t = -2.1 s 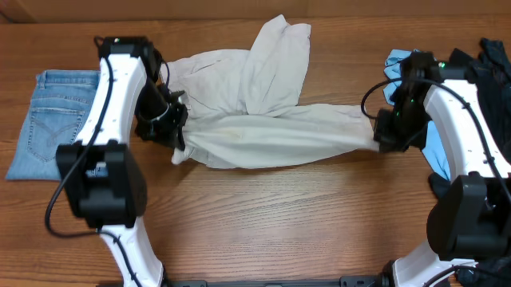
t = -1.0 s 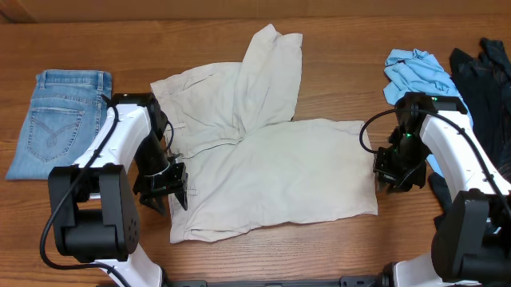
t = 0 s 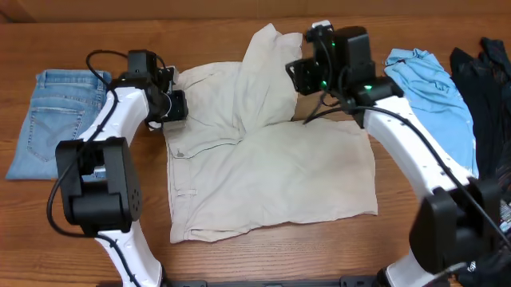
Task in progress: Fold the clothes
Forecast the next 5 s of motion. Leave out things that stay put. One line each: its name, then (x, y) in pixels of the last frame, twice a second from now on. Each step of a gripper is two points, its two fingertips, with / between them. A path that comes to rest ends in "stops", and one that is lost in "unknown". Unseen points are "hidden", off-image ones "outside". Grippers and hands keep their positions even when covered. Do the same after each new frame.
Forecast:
beige shorts: (257, 151) (257, 151) (257, 151) (257, 151) (257, 151) (257, 151) (263, 147) (280, 134) (279, 134) (278, 135) (280, 138)
robot's left gripper: (177, 113)/(187, 111) (181, 114)/(189, 113) (181, 114)/(189, 112) (181, 114)/(189, 112) (181, 114)/(189, 112) (181, 114)/(189, 112) (182, 114)/(189, 112) (186, 112)/(194, 111) (180, 111)/(192, 108) (188, 145)/(203, 136) (188, 158)/(204, 149)
robot's right gripper: (288, 68)/(305, 63) (268, 55)/(295, 47) (272, 55)/(295, 52) (297, 58)/(297, 58) (281, 32)/(297, 31) (272, 54)/(285, 54) (297, 56)/(297, 56) (372, 91)/(377, 93) (381, 94)/(391, 97) (381, 98)/(391, 100) (380, 100)/(390, 102)

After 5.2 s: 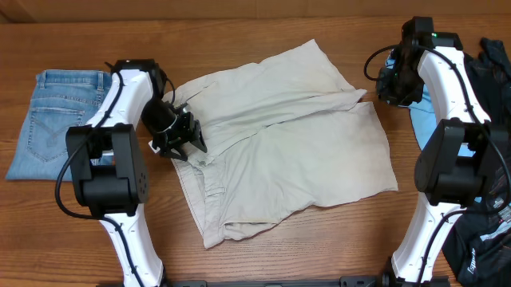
beige shorts: (280, 140) (280, 140) (279, 138) (276, 134) (243, 120) (233, 117) (232, 117) (232, 117) (230, 121) (226, 128) (225, 129)
robot's left gripper: (187, 159)/(206, 150) (190, 163)/(203, 156) (185, 145)/(197, 138) (195, 140)/(195, 140) (154, 84)/(154, 84) (120, 98)/(139, 93) (140, 119)/(166, 110) (160, 162)/(186, 154) (153, 185)/(180, 180) (137, 188)/(166, 187) (137, 188)/(166, 187)
robot's right gripper: (380, 100)/(390, 102) (379, 100)/(389, 102) (379, 100)/(389, 102) (379, 102)/(389, 104) (379, 104)/(389, 106) (350, 88)/(362, 90) (321, 85)/(333, 85) (320, 87)/(330, 87) (327, 89)/(327, 89) (318, 108)/(334, 110) (308, 108)/(320, 109)

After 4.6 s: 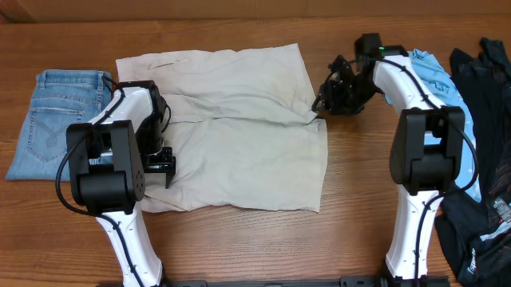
beige shorts: (225, 129) (225, 129) (225, 129) (230, 132) (236, 134) stops
robot's left gripper: (137, 188)/(166, 187) (137, 188)/(166, 187) (137, 188)/(166, 187) (137, 187)/(165, 186) (132, 165)/(167, 163) (119, 129)/(162, 121) (117, 161)/(158, 147) (106, 199)/(130, 175) (120, 203)/(132, 190) (126, 199)/(126, 199) (128, 202)/(128, 202)
robot's right gripper: (313, 109)/(329, 111) (309, 107)/(319, 108) (311, 106)/(311, 106) (345, 86)/(346, 86) (360, 91)/(370, 94) (378, 98)/(391, 102) (337, 140)/(361, 141) (322, 179)/(345, 182) (322, 181)/(345, 183) (323, 187)/(345, 190) (315, 221)/(336, 225)

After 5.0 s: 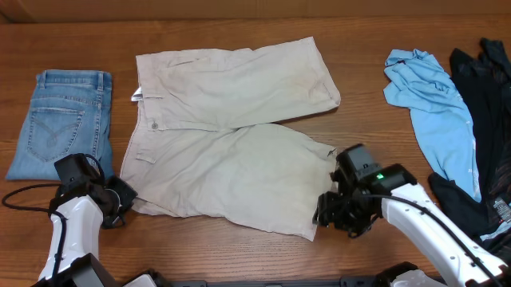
robot's left gripper: (128, 202)/(128, 202) (129, 205)/(129, 204) (131, 208)/(131, 208) (126, 209)/(126, 209) (121, 208)/(121, 208) (113, 179)/(113, 178) (114, 133)/(114, 133) (124, 121)/(125, 121) (118, 153)/(145, 131) (124, 166)/(152, 143) (147, 163)/(177, 145)
robot's right gripper: (315, 221)/(336, 225) (305, 235)/(325, 240) (310, 236)/(310, 236) (333, 197)/(333, 197) (364, 189)/(365, 189) (346, 127)/(347, 127) (319, 80)/(319, 80) (311, 74)/(312, 74) (309, 78)/(333, 76) (329, 102)/(356, 104) (317, 119)/(342, 121)

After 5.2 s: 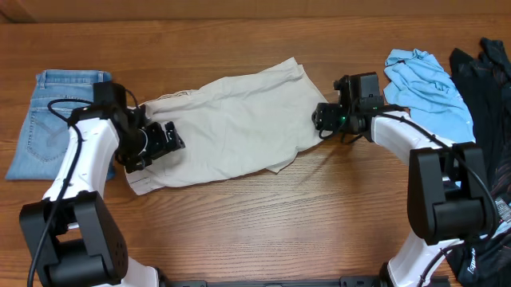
beige shorts: (230, 129) (248, 144) (258, 150) (261, 149) (263, 148) (264, 146) (262, 146) (260, 146) (261, 146) (266, 147) (244, 143)
robot's left gripper: (153, 162)/(184, 146) (151, 162)/(185, 148) (154, 147)/(187, 136) (173, 118)/(205, 117) (180, 110)/(209, 108) (179, 118)/(209, 117) (173, 124)/(205, 123) (146, 137)/(184, 134) (145, 167)/(178, 156) (175, 148)/(180, 147) (150, 143)/(152, 143)
robot's right gripper: (314, 118)/(335, 119) (346, 158)/(346, 159) (356, 161)/(370, 166) (352, 119)/(358, 120) (339, 115)/(344, 116) (345, 104)/(352, 105) (353, 106)/(365, 109) (362, 106)/(380, 111) (356, 113)/(373, 117) stops

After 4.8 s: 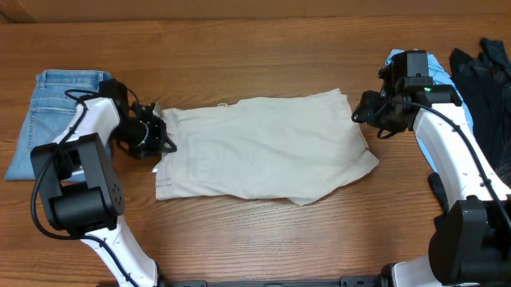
beige shorts: (266, 147) (210, 137) (208, 132) (211, 133) (223, 135) (223, 138) (228, 140) (244, 142) (246, 144) (252, 146) (254, 147)
robot's left gripper: (172, 150)/(173, 149) (129, 117)/(131, 116) (141, 101)/(143, 100) (155, 100)/(157, 100) (185, 101)/(186, 101) (179, 101)/(181, 101) (194, 102)/(195, 102) (223, 103)/(224, 103) (238, 110)/(240, 110) (255, 112)/(257, 111) (268, 117)/(271, 117)
robot's right gripper: (356, 113)/(373, 118) (326, 114)/(340, 117) (251, 131)/(260, 130) (205, 166)/(213, 165) (187, 171)/(193, 170) (207, 170)/(216, 170) (263, 157)/(275, 162) (281, 167)/(294, 170) (298, 172)/(312, 172) stops

